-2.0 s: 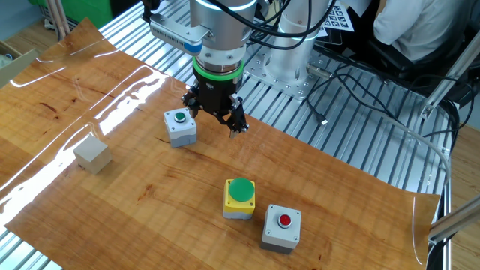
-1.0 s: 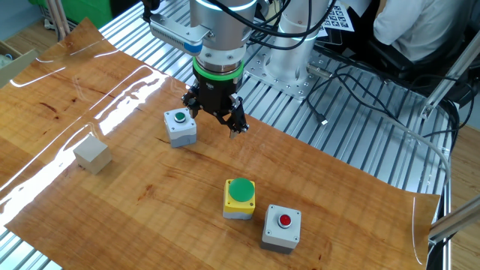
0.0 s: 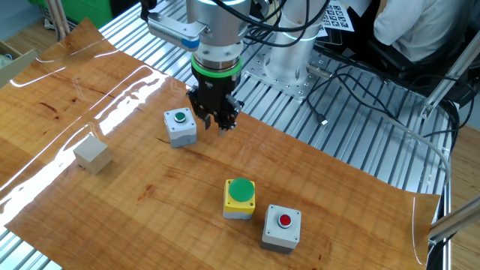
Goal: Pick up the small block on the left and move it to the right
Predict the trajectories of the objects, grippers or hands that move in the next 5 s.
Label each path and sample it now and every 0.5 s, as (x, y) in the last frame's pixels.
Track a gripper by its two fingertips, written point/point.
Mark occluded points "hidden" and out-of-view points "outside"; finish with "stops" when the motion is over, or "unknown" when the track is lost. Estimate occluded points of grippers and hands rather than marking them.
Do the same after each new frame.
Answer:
gripper: (224, 133)/(204, 124) (213, 131)/(211, 131) (197, 137)/(197, 137) (175, 140)/(175, 140) (158, 139)/(158, 139) (139, 139)/(139, 139) (125, 142)/(125, 142) stops

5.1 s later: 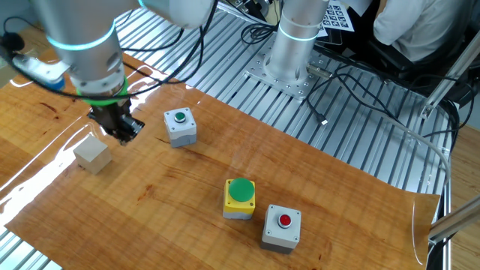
gripper: (125, 142)/(125, 142) (127, 139)/(127, 139) (125, 140)/(125, 140) (118, 141)/(115, 139) (108, 145)/(90, 132) (105, 147)/(81, 131) (103, 150)/(78, 135) (106, 156)/(78, 136) (105, 159)/(83, 143) (105, 159)/(82, 144) (102, 158)/(86, 147)

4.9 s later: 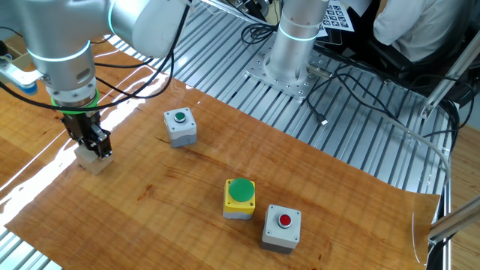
small wooden block: (94, 155) (103, 160) (123, 167) (144, 174) (162, 180) (164, 180) (168, 181) (176, 187) (184, 193) (202, 205) (221, 212)
gripper: (102, 158)/(86, 147) (111, 163)/(95, 151) (131, 171)/(115, 158) (158, 179)/(140, 166) (172, 182)/(155, 168) (172, 182)/(154, 169) (173, 181)/(152, 172) (174, 179)/(152, 172) (187, 190)/(167, 180) (212, 210)/(193, 196) (233, 217)/(214, 202)

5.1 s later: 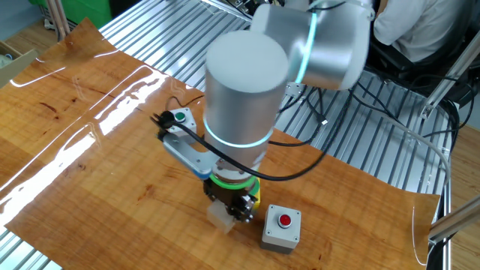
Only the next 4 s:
small wooden block: (224, 214) (227, 219) (226, 224) (224, 229) stops
gripper: (237, 218)/(219, 203) (238, 224)/(220, 208) (233, 233)/(215, 218) (234, 235)/(216, 219) (236, 233)/(217, 217) (234, 235)/(215, 218) (231, 233)/(211, 214) (209, 217)/(180, 197) (171, 189)/(161, 184)

